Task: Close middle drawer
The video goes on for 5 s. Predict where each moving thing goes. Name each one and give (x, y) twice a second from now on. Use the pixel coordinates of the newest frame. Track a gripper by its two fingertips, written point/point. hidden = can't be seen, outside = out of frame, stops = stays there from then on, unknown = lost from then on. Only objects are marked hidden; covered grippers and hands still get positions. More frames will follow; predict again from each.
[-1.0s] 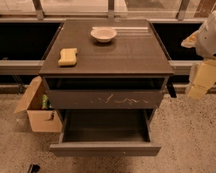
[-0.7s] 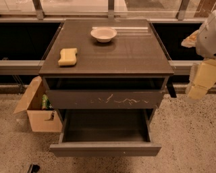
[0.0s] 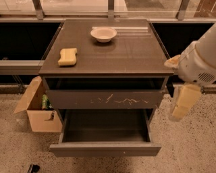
dark gray drawer: (106, 133) (106, 133) (106, 133) (106, 133) (106, 133) (106, 133) (106, 133) (106, 133) (106, 133) (106, 132) (106, 126)
robot gripper: (165, 65)/(174, 119) (156, 83)/(165, 135) (146, 101)/(156, 151) (138, 120)/(148, 163) (135, 139)/(143, 170) (137, 154)/(140, 166) (137, 160)/(139, 166) (136, 158)/(138, 163) (136, 152)/(138, 156) (136, 149)/(138, 155) (137, 136)/(141, 158)

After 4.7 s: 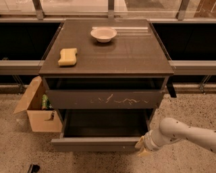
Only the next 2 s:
dark gray drawer: (106, 130) (106, 124) (106, 121) stops
robot gripper: (136, 147)/(138, 156) (138, 131)/(142, 159) (137, 127)/(140, 153) (137, 128)/(138, 144) (138, 128)/(138, 138)

